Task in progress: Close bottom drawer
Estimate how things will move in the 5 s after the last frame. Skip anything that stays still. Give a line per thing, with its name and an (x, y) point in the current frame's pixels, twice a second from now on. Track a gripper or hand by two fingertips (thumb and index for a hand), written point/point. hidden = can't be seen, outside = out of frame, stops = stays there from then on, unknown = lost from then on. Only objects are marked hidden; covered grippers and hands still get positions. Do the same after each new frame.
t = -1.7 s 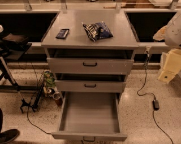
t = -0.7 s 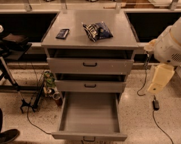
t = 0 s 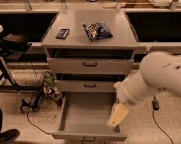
robot gripper with yellow fingers: (110, 126)/(108, 123) (94, 131)/(92, 127) (86, 134)/(84, 130) (83, 135)/(81, 132) (86, 135)/(84, 132) (92, 137)/(90, 135) (97, 142)/(96, 140) (101, 143)/(99, 143) (102, 143)/(101, 142) (104, 143)/(102, 143) (104, 143)/(103, 143)

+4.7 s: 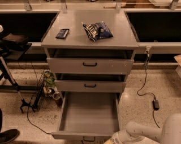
gray drawer with black handle: (90, 116) (90, 116) (90, 116) (90, 116) (90, 116) (90, 116) (90, 115) (90, 114) (90, 113) (90, 112) (90, 111)
robot gripper with yellow fingers: (104, 143)/(103, 143) (104, 143)/(103, 143) (104, 143)/(103, 143) (105, 143)/(103, 143) (104, 143)/(103, 142) (104, 143)/(102, 142) (102, 143)/(101, 143) (100, 143)/(99, 143) (98, 143)/(97, 143) (97, 143)/(96, 142) (97, 143)/(96, 142)
human hand: outside outside outside outside outside outside outside outside outside (0, 114)/(8, 119) (1, 110)/(13, 114)

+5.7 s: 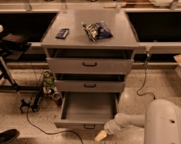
gray drawer with black handle: (90, 110) (90, 109) (90, 108) (90, 108) (90, 108) (90, 108) (90, 108) (90, 108) (90, 107) (90, 106) (90, 104)
robot gripper with yellow fingers: (96, 141)/(95, 139) (97, 136)/(96, 133) (98, 132)/(97, 130) (100, 133)/(98, 130) (103, 133)/(101, 130) (104, 133)/(102, 130) (104, 132)/(102, 129) (103, 131)/(101, 128) (101, 132)/(99, 129) (98, 133)/(96, 131) (96, 131)/(95, 129)

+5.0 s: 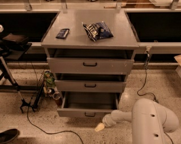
gray drawer with black handle: (90, 104) (90, 102) (90, 101) (90, 101) (90, 100) stops
robot gripper with yellow fingers: (96, 131)/(95, 129) (92, 127)/(90, 125) (88, 125)/(87, 123) (87, 123)/(86, 121) (86, 122)/(85, 120) (85, 119)/(84, 117) (84, 111)/(83, 109) (87, 110)/(86, 108) (91, 112)/(90, 110) (95, 114)/(94, 112) (97, 116)/(96, 113)
human hand: outside outside (0, 83)/(6, 85) (0, 81)/(8, 83) (1, 82)/(11, 86) (1, 88)/(11, 92) (0, 97)/(4, 99) outside outside outside outside

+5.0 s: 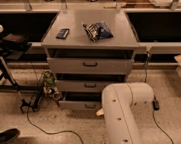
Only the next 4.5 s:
robot gripper with yellow fingers: (97, 116)/(96, 113) (97, 116)/(96, 113) (95, 114)/(94, 112) (94, 113)/(93, 111) (92, 112)/(92, 110) (91, 112)/(90, 110) (89, 111)/(88, 109) (89, 111)/(88, 108) (90, 112)/(90, 110) (92, 113)/(91, 111)
human hand: outside outside outside outside (0, 111)/(6, 115) (0, 105)/(11, 110) (0, 105)/(11, 109) (0, 120)/(4, 124) outside outside

